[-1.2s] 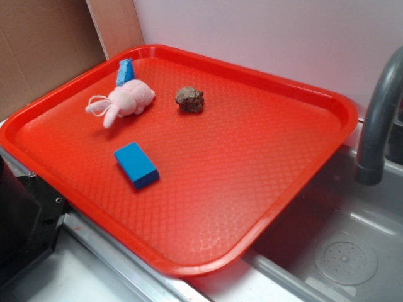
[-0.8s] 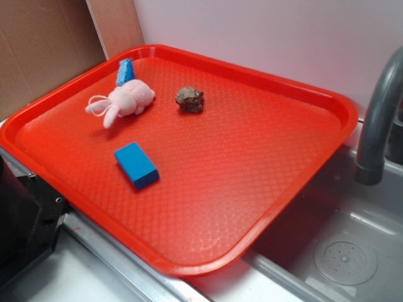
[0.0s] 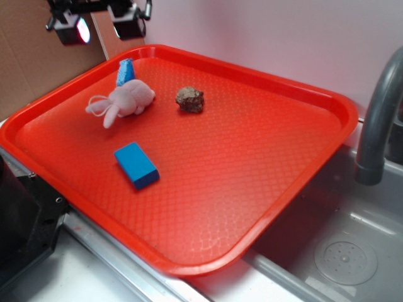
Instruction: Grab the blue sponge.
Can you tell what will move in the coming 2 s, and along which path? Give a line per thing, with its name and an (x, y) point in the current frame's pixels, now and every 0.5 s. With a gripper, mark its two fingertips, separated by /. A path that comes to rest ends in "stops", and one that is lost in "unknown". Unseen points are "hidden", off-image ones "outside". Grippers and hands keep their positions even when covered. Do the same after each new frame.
blue sponge: (125, 74) (125, 74) (125, 74) (124, 71) (84, 37)
robot's right gripper: (85, 42)/(129, 37) (88, 51)/(132, 44) (116, 73)/(153, 70) (128, 75)/(149, 73) (94, 36)/(115, 34)

